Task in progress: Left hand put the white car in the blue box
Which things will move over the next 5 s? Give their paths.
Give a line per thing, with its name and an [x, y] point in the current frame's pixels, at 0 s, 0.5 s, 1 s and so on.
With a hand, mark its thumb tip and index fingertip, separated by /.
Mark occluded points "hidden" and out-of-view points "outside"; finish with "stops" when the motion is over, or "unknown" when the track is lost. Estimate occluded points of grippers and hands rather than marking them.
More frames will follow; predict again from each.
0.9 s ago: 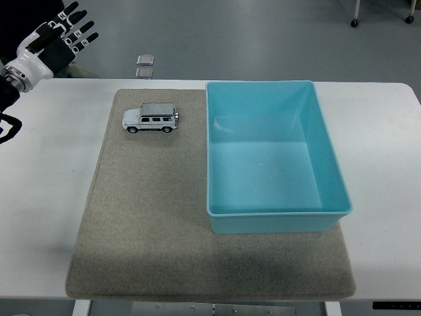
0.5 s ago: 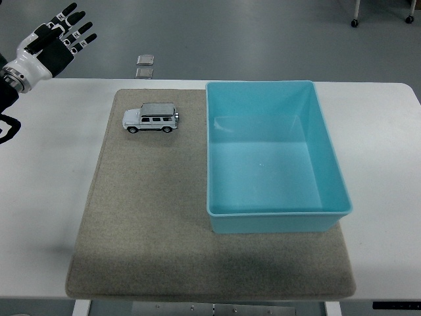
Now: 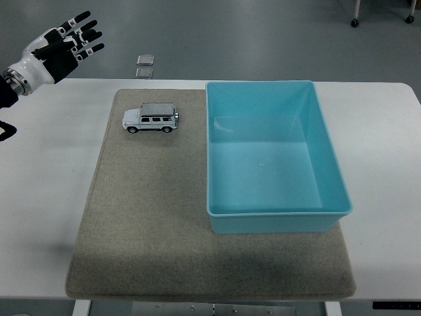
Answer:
white toy car: [151, 118] [151, 118] [151, 118] [151, 118] [151, 118] [152, 115] [173, 79] [252, 97] [267, 124] [264, 143] [262, 149]
left robot hand: [95, 32]/[89, 13] [122, 73]/[122, 36] [141, 106]/[149, 60] [150, 128]/[166, 84] [148, 134]/[164, 99] [147, 126]/[159, 99] [168, 91]/[181, 62] [242, 107]/[261, 77] [256, 129]/[280, 103] [257, 136]/[285, 98] [249, 94]/[261, 43]

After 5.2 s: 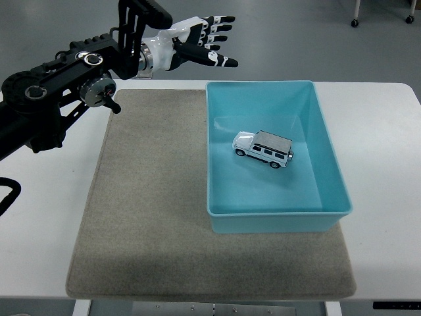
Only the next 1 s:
left robot hand: [237, 64]/[234, 19] [182, 53]/[175, 34] [155, 44]/[152, 38]

